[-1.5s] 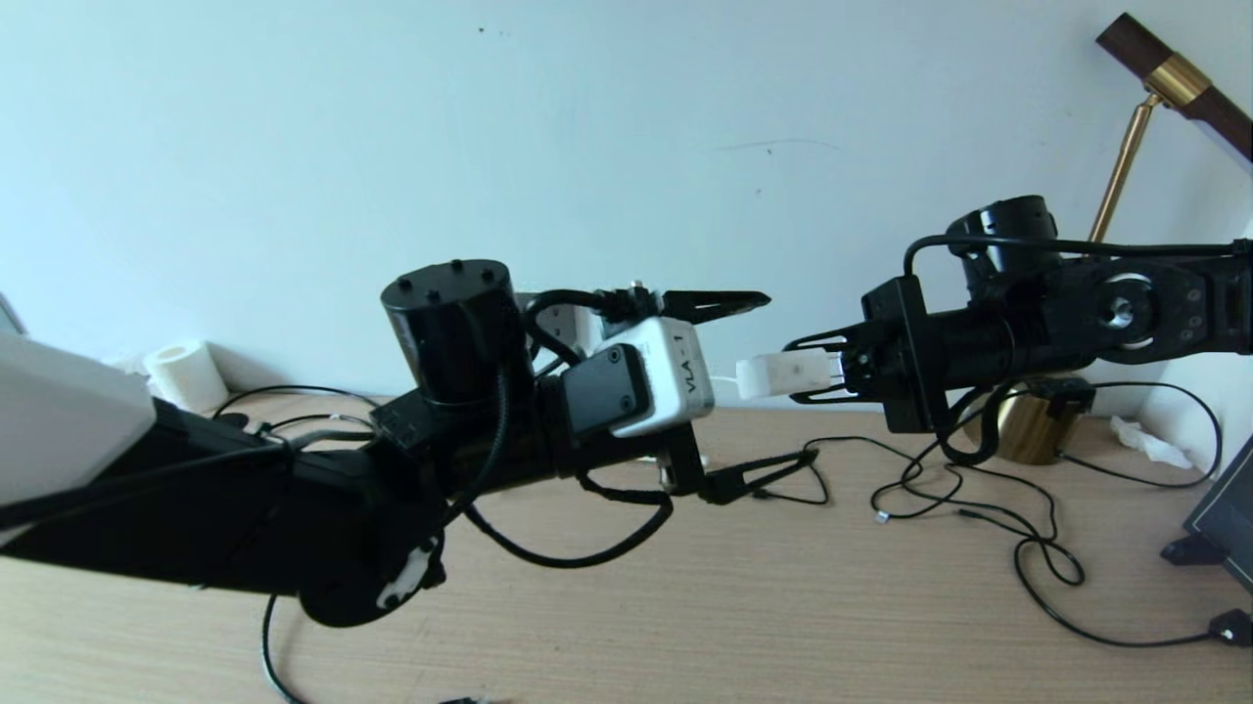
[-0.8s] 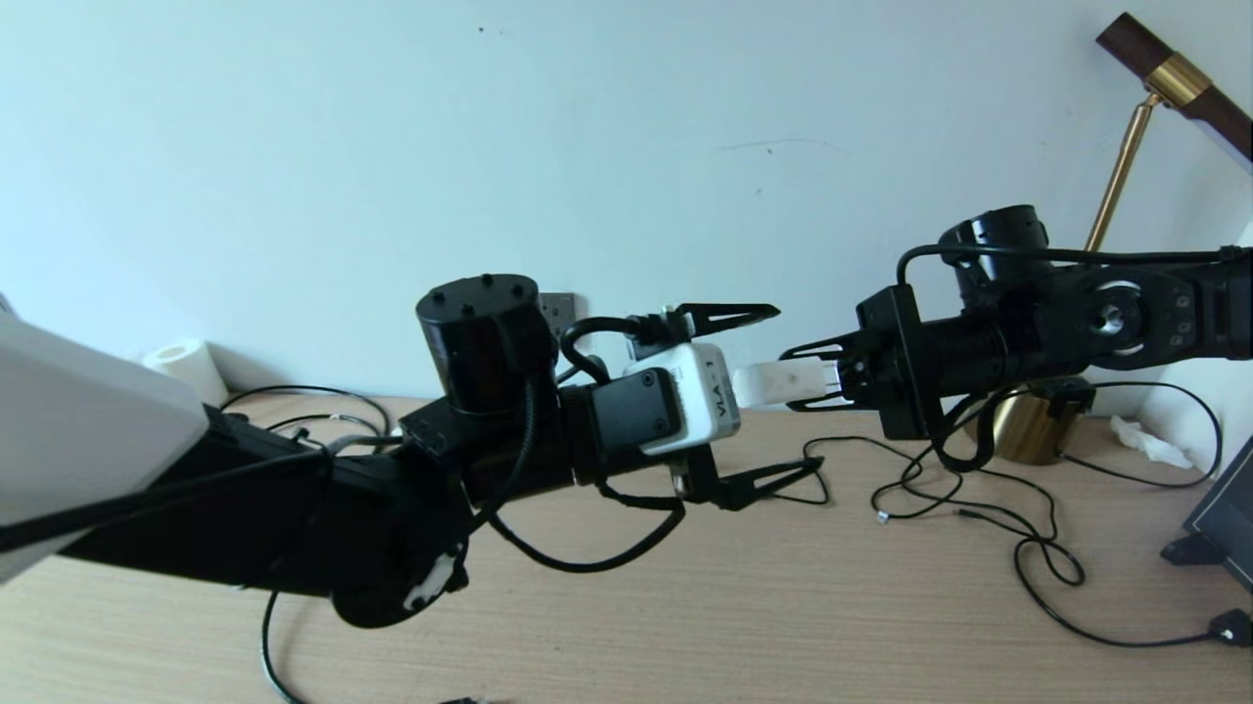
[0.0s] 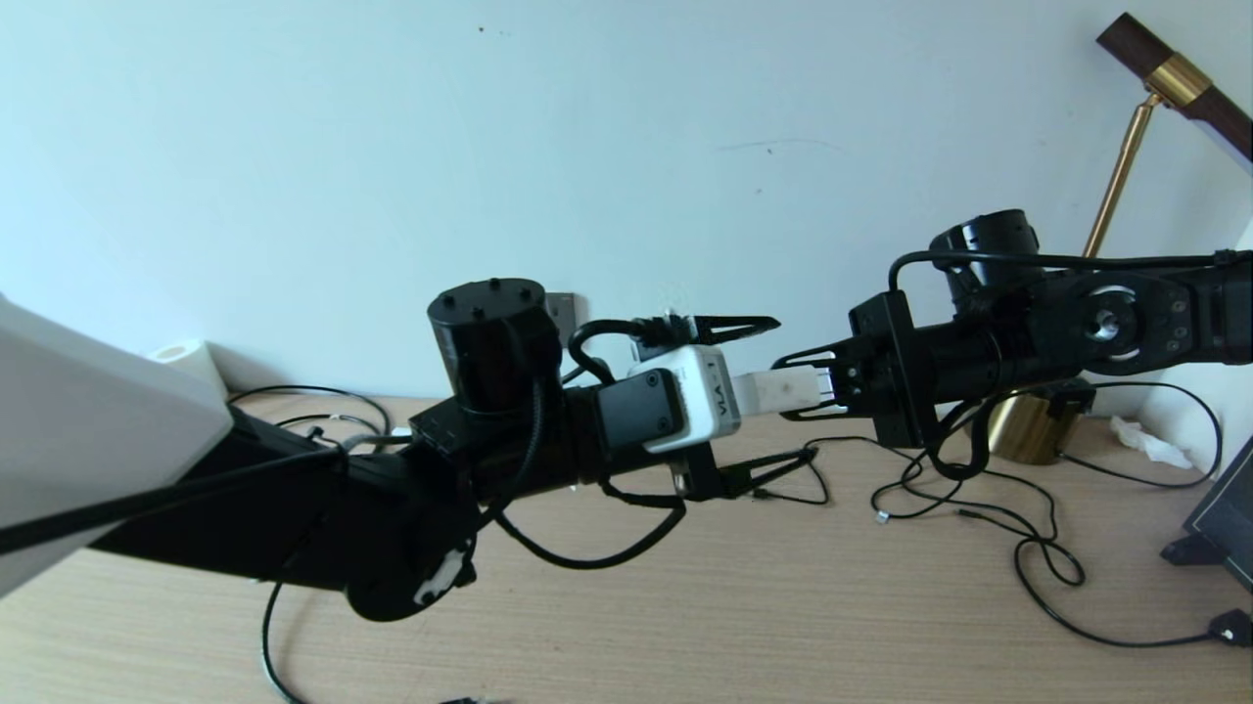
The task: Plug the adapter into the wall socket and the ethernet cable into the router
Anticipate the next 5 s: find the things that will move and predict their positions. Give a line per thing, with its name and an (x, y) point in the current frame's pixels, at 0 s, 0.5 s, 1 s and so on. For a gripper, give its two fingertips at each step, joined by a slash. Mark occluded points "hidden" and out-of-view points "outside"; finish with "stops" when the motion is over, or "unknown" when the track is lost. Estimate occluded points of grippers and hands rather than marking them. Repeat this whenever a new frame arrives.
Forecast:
white power adapter: (773, 391) (770, 392) (767, 392) (760, 388) (668, 346) (560, 377) (522, 438) (514, 455) (518, 422) (520, 376) (509, 363)
robot's left gripper: (768, 330)/(803, 450) (777, 379)/(787, 416) (775, 384)/(786, 422) (759, 367)/(772, 404) (646, 316)/(669, 330) (537, 368)/(561, 371) (502, 437)/(528, 441) (492, 453)/(518, 458) (506, 410)/(530, 412) (509, 367)/(530, 369) (497, 360)/(517, 362)
robot's right gripper: (780, 364)/(787, 397) (781, 365)/(787, 398) (780, 354)/(790, 406) (789, 324)/(808, 432) (857, 335)/(877, 452) (1079, 425)/(1159, 481) outside outside outside outside outside

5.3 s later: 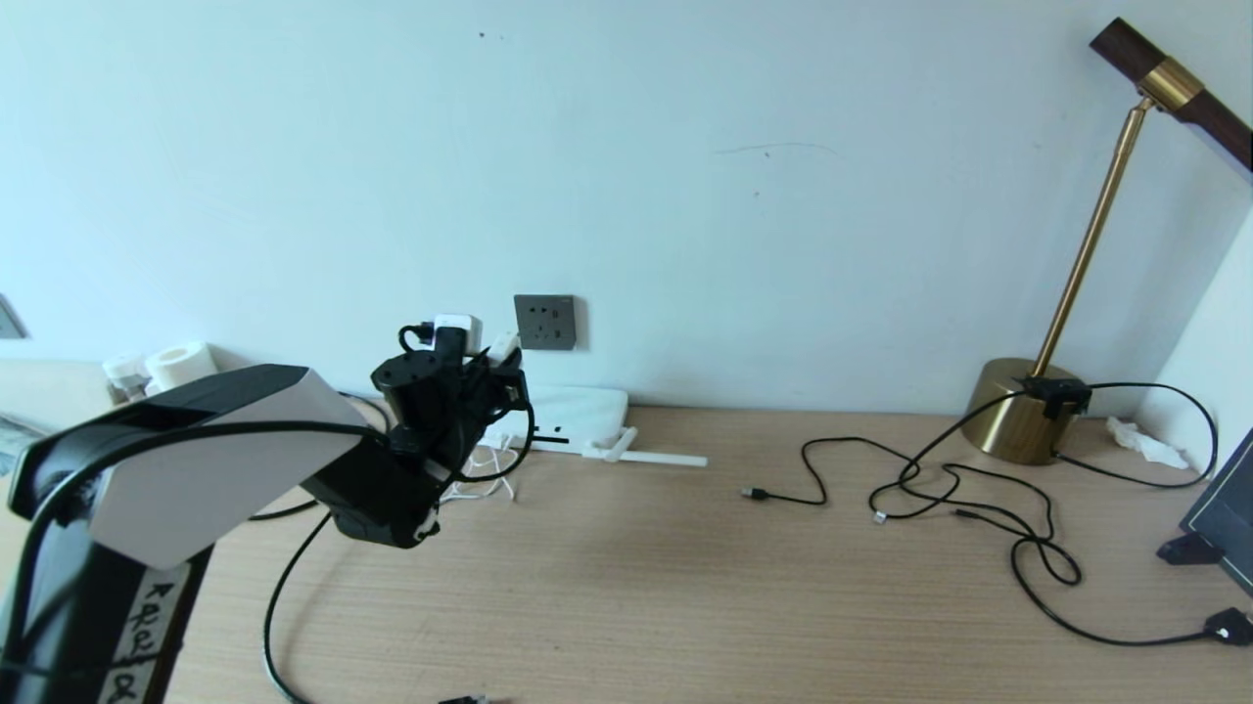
white power adapter: (503, 356) (515, 351) (522, 346) (527, 341) (525, 334) stops
robot's left gripper: (494, 353)/(514, 355) (512, 348)/(532, 350) (526, 336)/(546, 338) (526, 340)/(545, 341) (519, 333)/(538, 334) stops

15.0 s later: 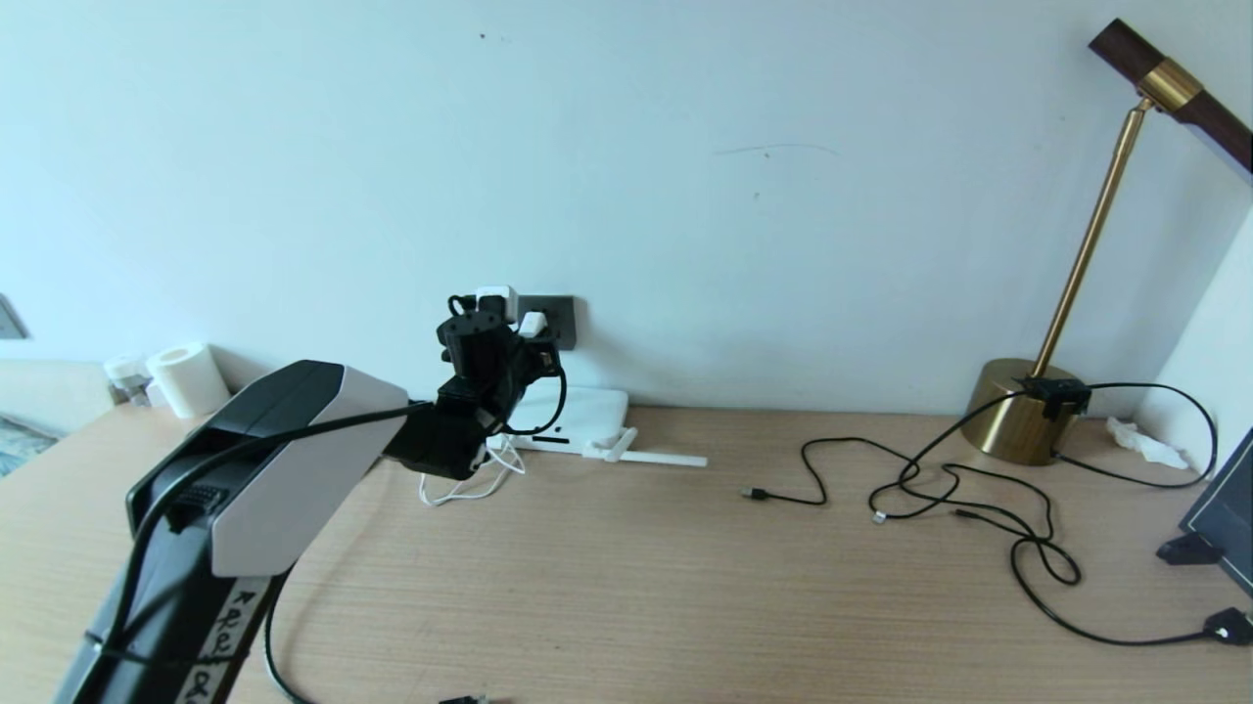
white power adapter: (533, 329) (533, 327) (533, 325) (532, 324) (531, 323) (533, 323) (535, 323) (532, 323) (531, 325) (519, 333) (513, 368)
robot's left gripper: (516, 337)/(534, 336) (515, 332)/(533, 332) (515, 331)/(533, 330) (515, 329)/(533, 329) (514, 324)/(532, 323) (514, 322)/(532, 322) (518, 323)/(536, 323) (517, 324)/(535, 323) (514, 327)/(533, 326) (510, 332)/(529, 331) (501, 362)/(520, 367)

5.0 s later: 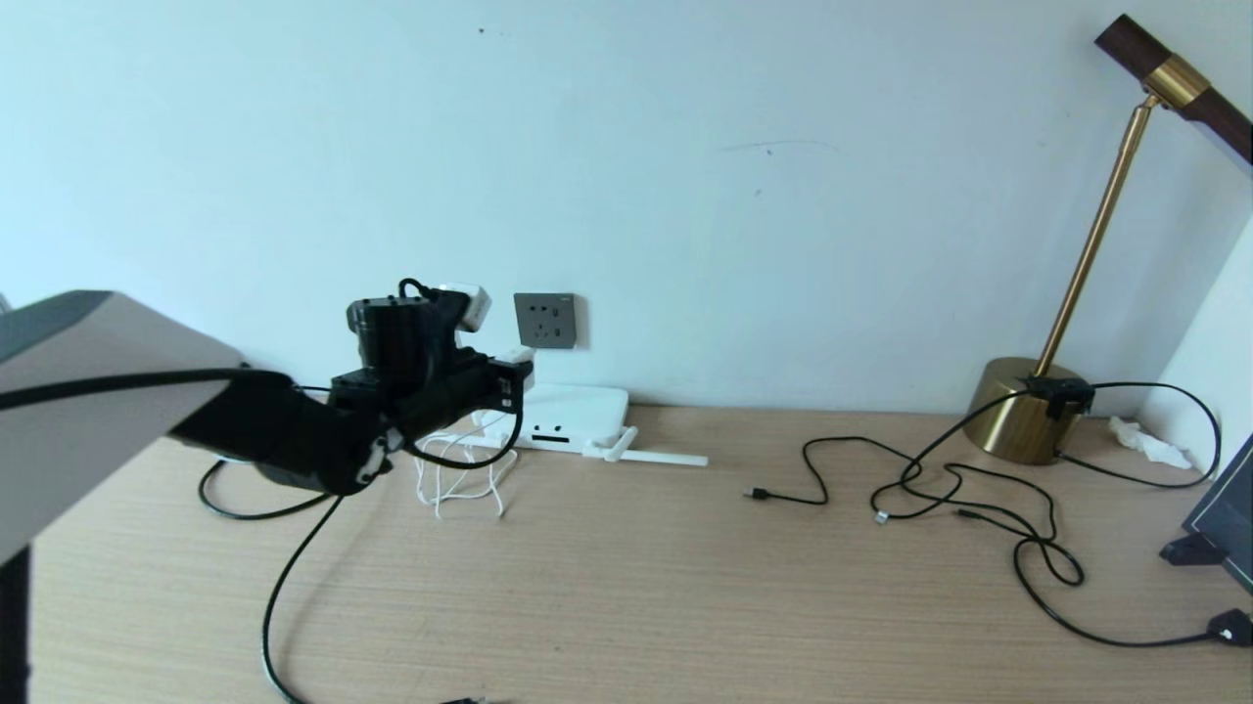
white power adapter: (513, 368) (485, 467) (471, 531) (478, 542) (483, 549) (488, 550) stops
robot's left gripper: (501, 362)/(520, 367) (486, 490)/(500, 508) (456, 513)/(475, 525) (470, 528)/(493, 531) (473, 534)/(496, 535) (452, 533)/(511, 538) (438, 504)/(510, 527) (465, 495)/(529, 542) (451, 501)/(512, 554) (451, 506)/(512, 560) (458, 515)/(503, 556)

